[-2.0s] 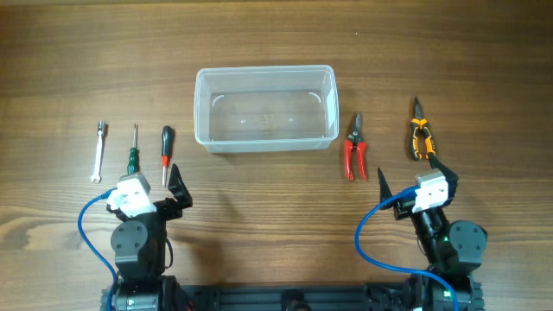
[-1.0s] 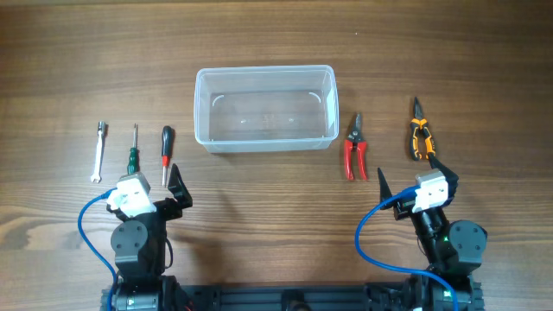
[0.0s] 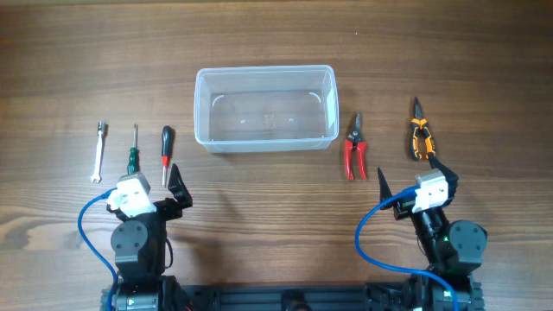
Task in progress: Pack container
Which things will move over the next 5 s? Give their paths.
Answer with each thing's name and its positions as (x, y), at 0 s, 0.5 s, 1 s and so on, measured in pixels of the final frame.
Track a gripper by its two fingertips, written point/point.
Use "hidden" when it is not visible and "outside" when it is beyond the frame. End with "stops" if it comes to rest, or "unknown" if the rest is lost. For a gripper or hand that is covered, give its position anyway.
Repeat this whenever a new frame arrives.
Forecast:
robot's right gripper: (380, 169)/(426, 154) (380, 169)/(426, 154) (380, 169)/(426, 154) (383, 165)/(430, 152) (405, 136)/(456, 129) (423, 40)/(477, 34) (417, 45)/(469, 39) (439, 76)/(485, 84) (433, 102)/(478, 105) (426, 121)/(468, 120) (413, 134)/(451, 134)

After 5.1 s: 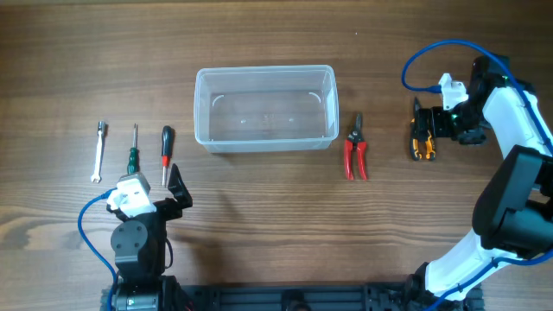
robot's right gripper: (413, 134)/(451, 134) (418, 135)/(456, 129) (426, 123)/(465, 114) (417, 133)/(453, 126) (416, 133)/(452, 126) (419, 134)/(454, 128) (419, 134)/(453, 129) (425, 124)/(461, 118) (430, 129)/(467, 122) (427, 131)/(463, 124) (424, 137)/(459, 131)

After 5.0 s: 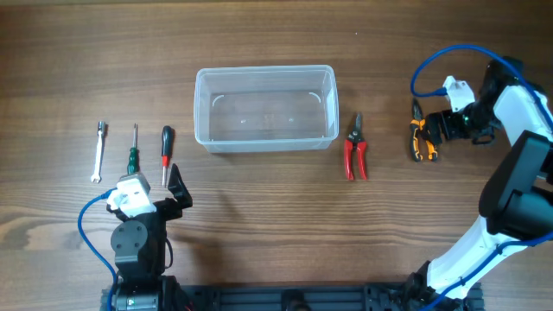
orange and black pliers: (423, 134) (423, 134) (422, 134) (414, 134) (413, 134) (414, 133) (416, 127) (419, 95) (402, 53) (350, 44) (293, 63)
robot's right gripper: (424, 137)/(459, 131) (425, 141)/(453, 136) (417, 139)/(445, 135) (404, 140)/(432, 133) (414, 139)/(433, 137) (422, 139)/(426, 139) (422, 139)/(425, 139) (436, 92)/(439, 92) (430, 43)/(433, 43) (343, 42)/(345, 40) (298, 55)/(298, 52)

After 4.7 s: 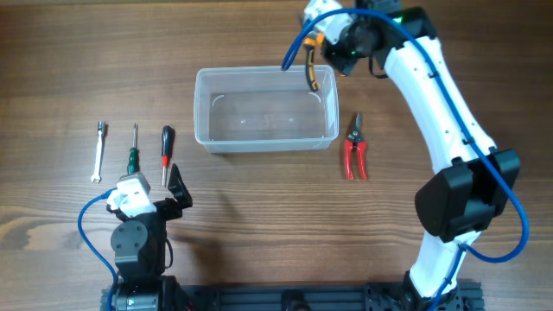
orange and black pliers: (320, 48) (275, 73) (274, 88) (274, 103) (273, 109) (272, 116) (272, 121) (273, 118) stops
robot's right gripper: (322, 48)/(324, 46) (279, 65)/(279, 61) (278, 76)/(278, 72) (277, 97)/(277, 94) (276, 104)/(276, 101) (277, 113)/(277, 111) (270, 114)/(273, 93) (254, 58)/(266, 42) (338, 44)/(361, 38) (365, 110)/(407, 111) (363, 157)/(393, 158)

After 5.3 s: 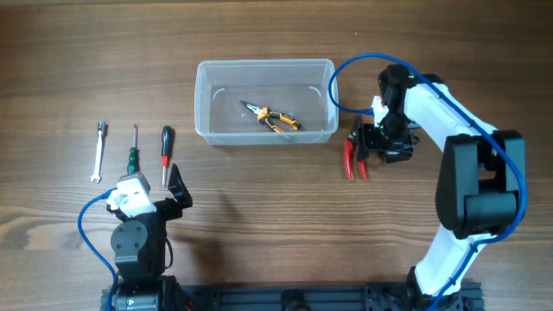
orange and black pliers: (272, 117) (272, 117) (272, 117) (272, 117) (269, 117) (263, 117) stops
red-handled snips: (355, 148) (358, 148) (358, 147) (358, 147) (353, 147) (347, 147) (348, 147) (348, 148) (358, 134) (371, 87) (350, 27)
clear plastic container: (266, 102) (266, 102) (266, 102) (266, 102) (263, 102) (257, 101) stops
robot's right gripper: (360, 159)/(386, 161) (359, 154)/(378, 155) (358, 152)/(370, 153) (358, 159)/(374, 160) (360, 156)/(374, 156) (348, 154)/(357, 153) (351, 155)/(354, 154) (351, 155)/(354, 155) (361, 140)/(364, 140) (374, 89)/(378, 89) (351, 23)/(354, 22)

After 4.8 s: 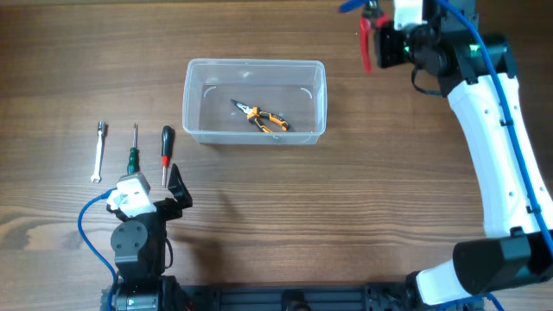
red-handled snips: (374, 29) (314, 25) (284, 45) (253, 80) (250, 97) (255, 110) (254, 124) stops
robot's right gripper: (375, 33)/(378, 32) (310, 19)/(313, 16) (289, 45)/(291, 42) (257, 82)/(258, 79) (263, 100)/(264, 97) (269, 114)/(270, 111) (265, 128)/(277, 94) (253, 101)/(269, 66) outside outside outside

